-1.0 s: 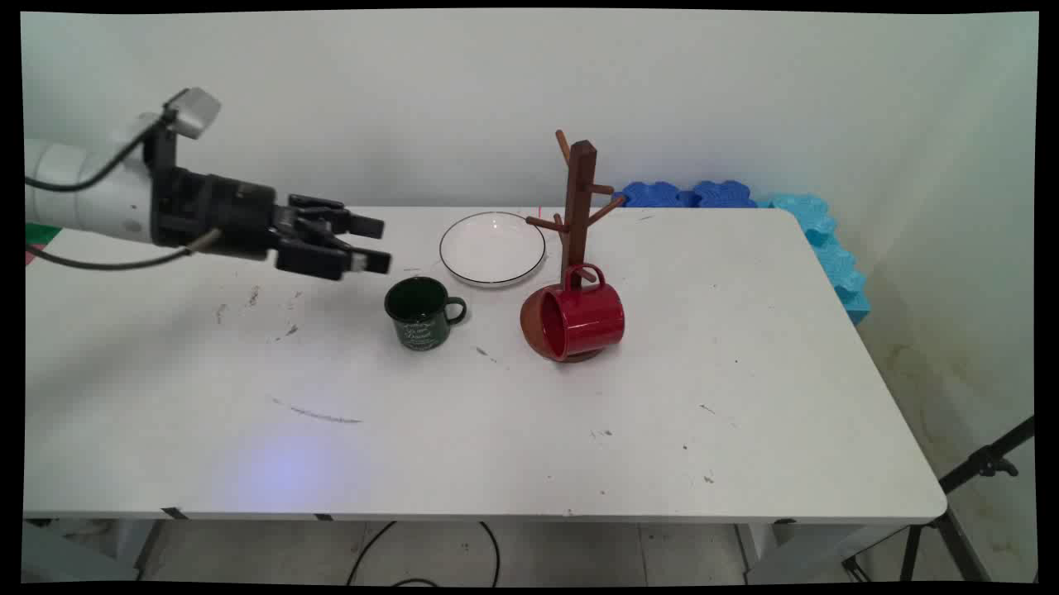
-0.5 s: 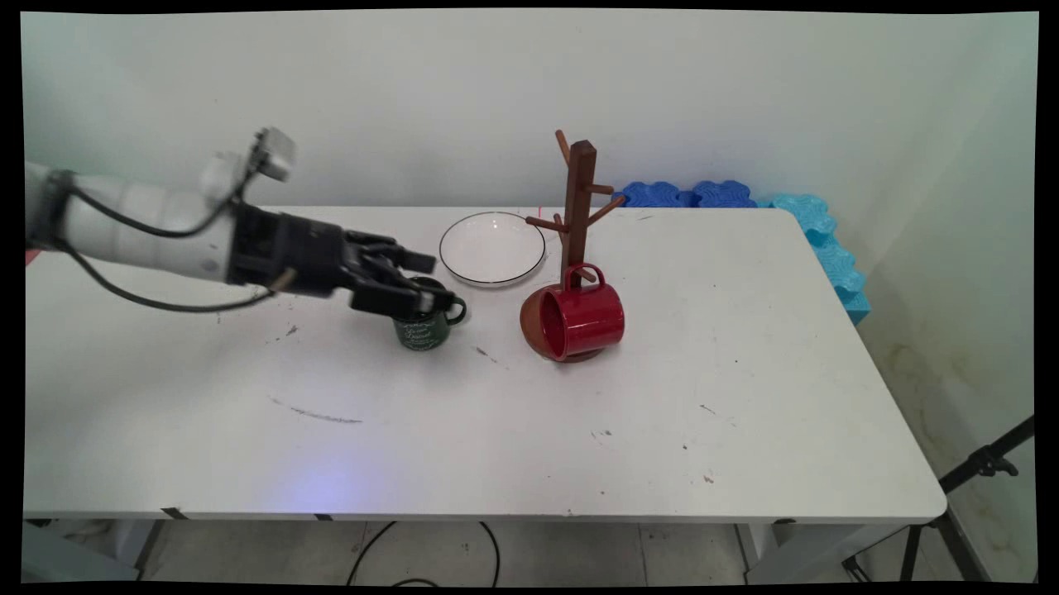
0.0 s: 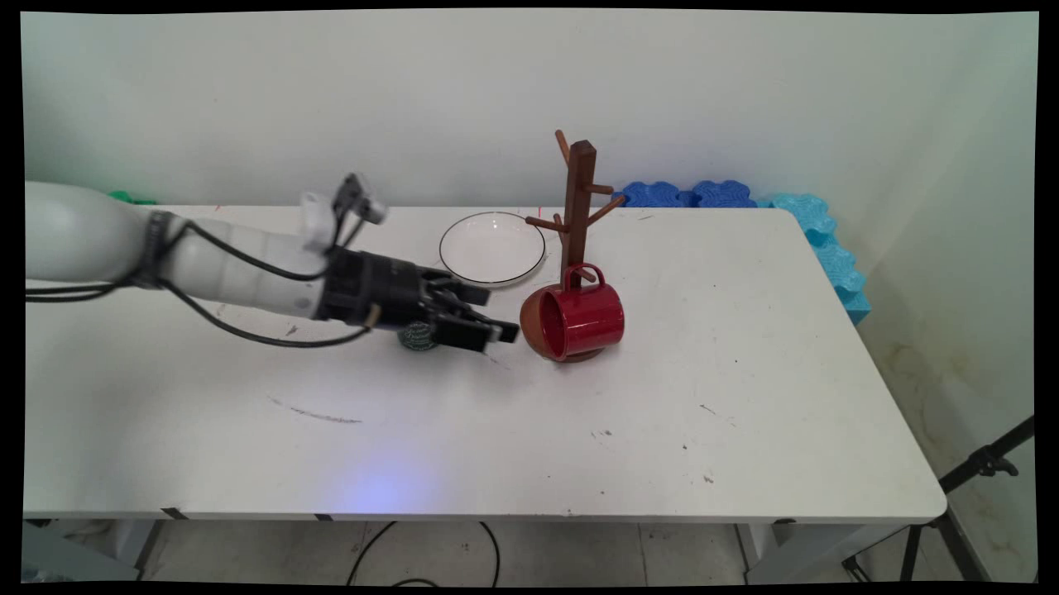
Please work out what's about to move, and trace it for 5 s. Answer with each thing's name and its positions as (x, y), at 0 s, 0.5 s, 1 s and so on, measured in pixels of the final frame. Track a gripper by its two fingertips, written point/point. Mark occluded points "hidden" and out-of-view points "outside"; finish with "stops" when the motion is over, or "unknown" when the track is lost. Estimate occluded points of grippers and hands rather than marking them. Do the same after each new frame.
red mug: (582, 317) (582, 317) (582, 317) (582, 317) (582, 317) (585, 315) (590, 310) (581, 305) (561, 301) (541, 297) (509, 298)
robot gripper: (518, 334)/(490, 297) (558, 348)/(525, 311) (586, 352)/(552, 320) (603, 352)/(569, 321) (609, 348)/(581, 323) (607, 340)/(591, 326) (609, 335)/(597, 325) (597, 333)/(586, 323) (575, 332)/(564, 321) (553, 331)/(542, 320) (515, 333)/(506, 321)

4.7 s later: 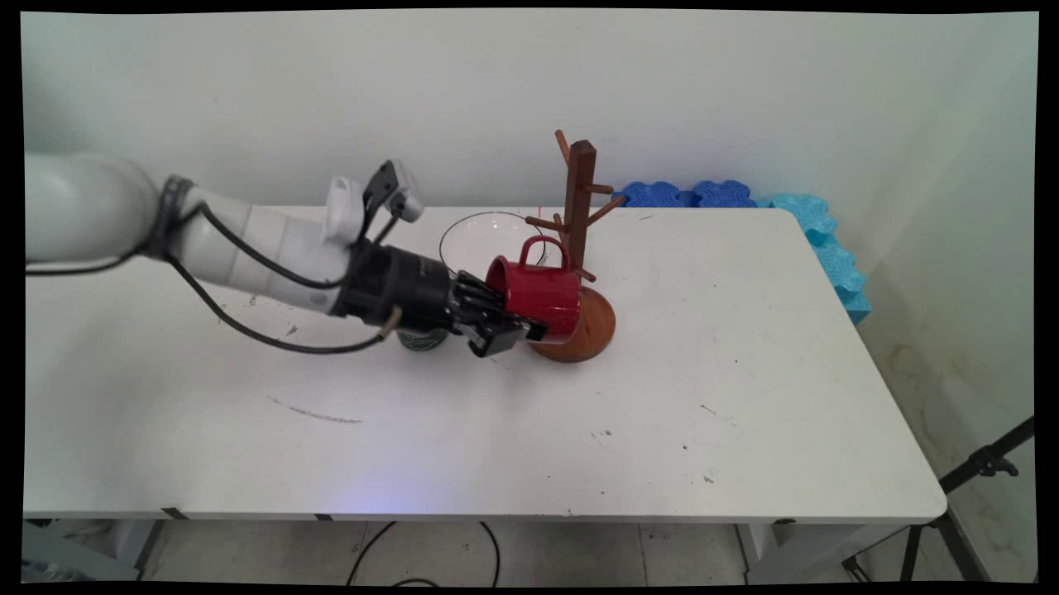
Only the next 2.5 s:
red mug: (534, 296) (497, 299) (459, 303) (423, 308) (416, 334) (409, 360)
robot gripper: (546, 331)/(534, 319) (500, 335)/(492, 322) (453, 338)/(449, 326) (410, 344)/(408, 331) (402, 370)/(401, 356) (395, 396)/(394, 382)

